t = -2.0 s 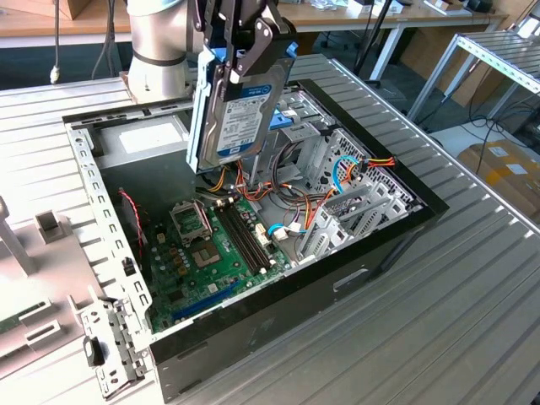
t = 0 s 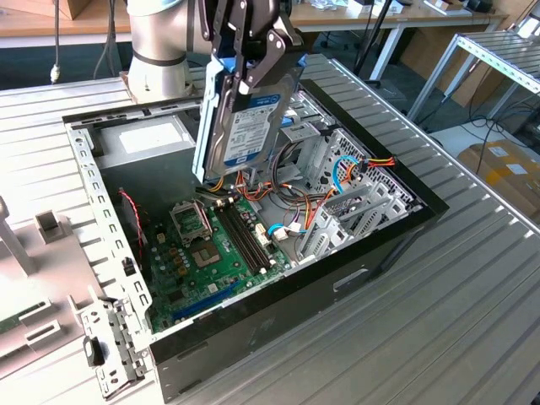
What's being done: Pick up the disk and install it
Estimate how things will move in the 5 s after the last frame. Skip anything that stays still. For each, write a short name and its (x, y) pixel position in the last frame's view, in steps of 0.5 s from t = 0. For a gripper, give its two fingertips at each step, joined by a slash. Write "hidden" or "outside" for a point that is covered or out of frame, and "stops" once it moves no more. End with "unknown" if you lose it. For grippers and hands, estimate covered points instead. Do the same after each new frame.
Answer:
hard disk in blue caddy: (246, 118) (247, 120) (249, 123) (251, 125) (254, 128) (256, 131) (258, 134) (260, 137) (262, 140) (264, 143) (268, 147)
gripper: (226, 98)/(241, 114) (228, 100)/(243, 116) (230, 102)/(244, 118) (231, 104)/(246, 120) (234, 107)/(249, 123) (236, 110)/(251, 126) (238, 112)/(254, 129) (241, 115)/(256, 132) (243, 118)/(259, 135) (246, 121)/(262, 138) (249, 125)/(265, 142)

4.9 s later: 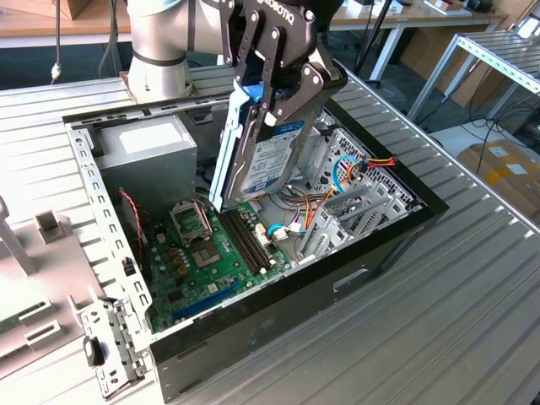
hard disk in blue caddy: (267, 147) (269, 149) (272, 152) (273, 154) (275, 157) (277, 159) (280, 163) (282, 166) (285, 168) (292, 170) (296, 171)
gripper: (248, 124)/(264, 141) (250, 127)/(267, 144) (252, 129)/(269, 147) (255, 132)/(271, 149) (257, 134)/(274, 152) (259, 137)/(276, 155) (262, 139)/(279, 158) (264, 142)/(281, 160) (267, 145)/(285, 163) (275, 146)/(292, 164) (279, 148)/(296, 166)

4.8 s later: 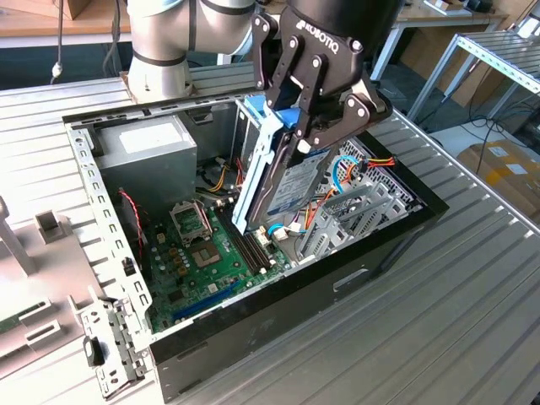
hard disk in blue caddy: (295, 171) (297, 172) (298, 171) (298, 170) (300, 169) (303, 169) (310, 169) (317, 171) (320, 174) (322, 176) (323, 178)
gripper: (278, 147)/(295, 166) (279, 147)/(297, 166) (280, 146)/(297, 165) (281, 144)/(298, 163) (281, 144)/(298, 163) (285, 144)/(302, 162) (293, 144)/(311, 163) (299, 146)/(316, 165) (302, 148)/(320, 167) stops

